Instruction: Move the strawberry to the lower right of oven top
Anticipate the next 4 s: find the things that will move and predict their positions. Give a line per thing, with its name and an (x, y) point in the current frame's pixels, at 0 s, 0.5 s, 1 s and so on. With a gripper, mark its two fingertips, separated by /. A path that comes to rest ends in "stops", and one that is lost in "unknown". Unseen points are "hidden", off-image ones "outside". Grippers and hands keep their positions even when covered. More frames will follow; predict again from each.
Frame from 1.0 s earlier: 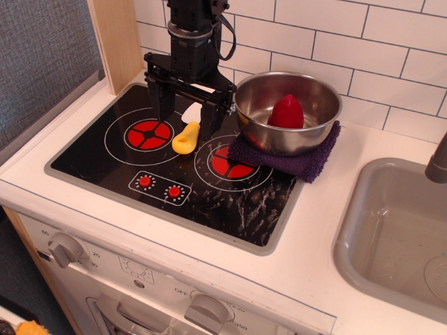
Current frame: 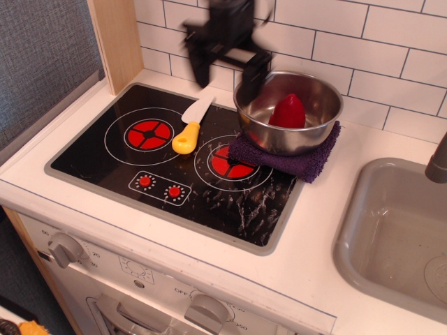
red toy strawberry: (286, 116) (286, 116) (286, 116) (276, 111) (276, 110) (262, 126) (247, 142) (243, 181) (259, 184)
black robot gripper: (203, 86)/(247, 103) (275, 73)/(316, 92) (272, 95)/(310, 117) (256, 102)/(286, 119) (254, 104)/(282, 120) (237, 118)/(266, 134) (221, 132)/(249, 148) (218, 169)/(245, 186) (217, 195)/(231, 207)

